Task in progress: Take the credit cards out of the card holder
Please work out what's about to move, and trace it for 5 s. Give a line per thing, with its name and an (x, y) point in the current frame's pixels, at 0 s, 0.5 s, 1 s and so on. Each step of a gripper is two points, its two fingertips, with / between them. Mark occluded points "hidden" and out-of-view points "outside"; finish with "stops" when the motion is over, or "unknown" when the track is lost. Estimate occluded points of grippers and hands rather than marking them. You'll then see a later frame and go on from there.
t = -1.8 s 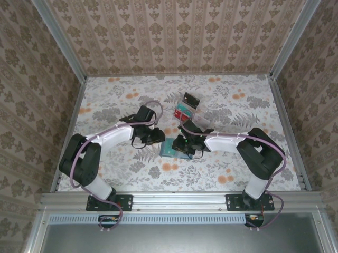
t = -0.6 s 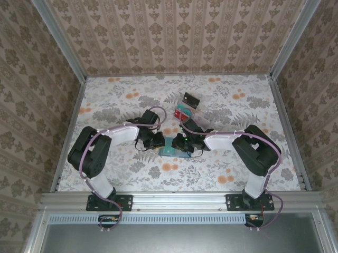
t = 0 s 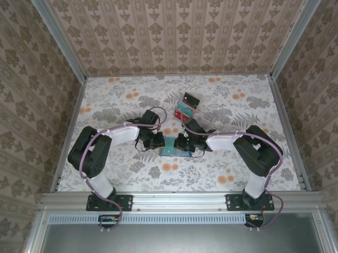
robot's left gripper: (161, 147)/(163, 147) (161, 147)/(163, 147) (161, 147)/(163, 147) (161, 147)/(163, 147) (161, 147)/(163, 147) (162, 147)/(163, 147) (161, 147)/(163, 146) (161, 147)/(163, 146) (160, 147)/(163, 146) (161, 140)/(163, 140) (164, 147)/(164, 146)

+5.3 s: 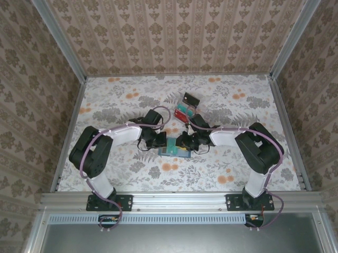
teal credit card: (172, 146) (172, 146) (174, 145) (177, 145) (181, 132) (176, 122) (175, 118) (175, 116) (175, 114) (182, 106) (183, 106)
robot's left gripper: (164, 147)/(165, 147) (164, 147)/(165, 147) (164, 147)/(165, 147) (162, 148)/(164, 148) (156, 131)/(164, 128) (165, 121)/(171, 116) (171, 116)/(172, 115) (171, 114)/(171, 114) (153, 121)/(158, 114) (129, 138)/(143, 128) (128, 141)/(142, 131)
robot's right gripper: (176, 146)/(179, 147) (174, 145)/(177, 147) (175, 146)/(176, 146) (180, 145)/(180, 145) (185, 132)/(185, 132) (181, 122)/(181, 122) (180, 119)/(180, 119) (176, 117)/(176, 119) (177, 114)/(177, 115) (183, 107)/(183, 107) (183, 105)/(183, 105)

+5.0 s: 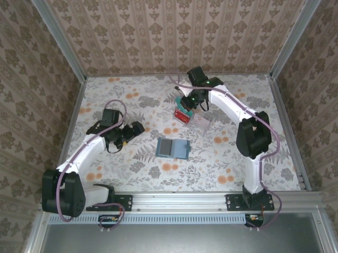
robot's left gripper: (128, 141)/(142, 131) (130, 142)/(143, 132) (130, 142)/(144, 132) (130, 143)/(144, 133) (131, 143)/(144, 133) (131, 144)/(144, 134) (131, 144)/(144, 134) (131, 144)/(144, 134) (131, 144)/(145, 135) (131, 146)/(145, 136) (137, 145)/(149, 137)
robot's right gripper: (183, 105)/(183, 105) (187, 107)/(187, 107) (188, 109)/(188, 109) (187, 109)/(188, 108) (188, 108)/(189, 106) (188, 107)/(189, 106) (188, 106)/(190, 104) (186, 105)/(193, 100) (174, 137)/(186, 134) (166, 151)/(178, 151) (169, 149)/(179, 149)

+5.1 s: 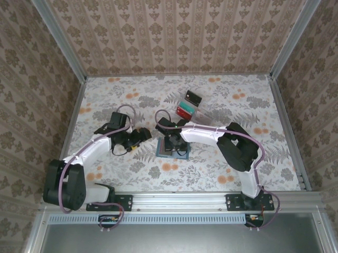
black credit card: (167, 147) (167, 147) (167, 147) (167, 147) (167, 147) (167, 147) (169, 147) (177, 147) stops
robot's left gripper: (139, 145)/(150, 138) (156, 150)/(160, 148) (160, 149)/(163, 148) (160, 151)/(164, 150) (162, 151)/(166, 150) (164, 149)/(165, 148) (165, 147)/(169, 145) (174, 144)/(178, 142) (165, 142)/(168, 140) (168, 147)/(171, 145) (169, 147)/(172, 145)
robot's right gripper: (170, 149)/(179, 149) (171, 149)/(179, 149) (172, 149)/(180, 149) (172, 149)/(180, 149) (171, 148)/(178, 149) (170, 147)/(179, 148) (176, 135)/(187, 137) (182, 133)/(192, 135) (177, 141)/(181, 141) (179, 147)/(181, 147) (181, 148)/(184, 149)

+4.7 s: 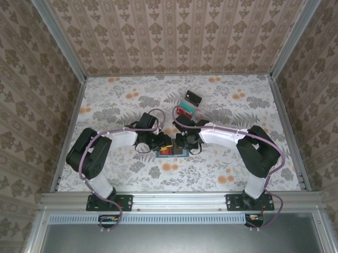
black credit card: (177, 147) (177, 147) (176, 147) (176, 147) (176, 147) (176, 147) (176, 147) (176, 147) (174, 146) (165, 140) (157, 130)
robot's left gripper: (169, 147)/(172, 146) (169, 148)/(172, 146) (169, 148)/(173, 146) (171, 148)/(173, 147) (170, 147)/(170, 147) (166, 147)/(169, 145) (168, 147)/(170, 146) (171, 146)/(172, 146) (171, 146)/(171, 146) (159, 141)/(159, 141) (153, 128)/(153, 128)
robot's right gripper: (180, 146)/(183, 147) (181, 149)/(184, 149) (180, 149)/(184, 149) (180, 149)/(183, 149) (180, 149)/(183, 149) (180, 149)/(183, 149) (180, 149)/(183, 149) (180, 149)/(183, 149) (180, 149)/(183, 149) (180, 148)/(183, 148) (173, 119)/(182, 123)

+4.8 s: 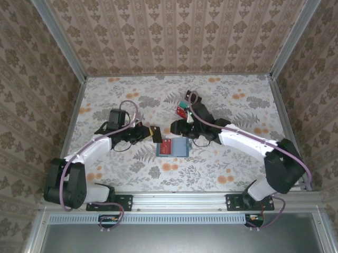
black credit card: (156, 134) (160, 124) (164, 114) (169, 106) (180, 106) (186, 94) (191, 93) (192, 95) (192, 98) stops
robot's left gripper: (152, 134)/(152, 134) (159, 120)/(159, 120) (162, 111)/(162, 111) (161, 109)/(161, 109) (146, 125)/(155, 116) (138, 133)/(151, 124) (137, 135)/(150, 125) (137, 136)/(150, 126) (140, 139)/(153, 129) (140, 138)/(153, 128) (137, 140)/(151, 130)
robot's right gripper: (172, 130)/(180, 132) (173, 115)/(179, 120) (170, 112)/(174, 117) (172, 110)/(172, 111) (184, 110)/(184, 110) (188, 98)/(189, 97) (194, 95)/(195, 94) (195, 96)/(195, 95) (194, 98)/(196, 96) (196, 98)/(201, 92) (190, 107)/(200, 105)

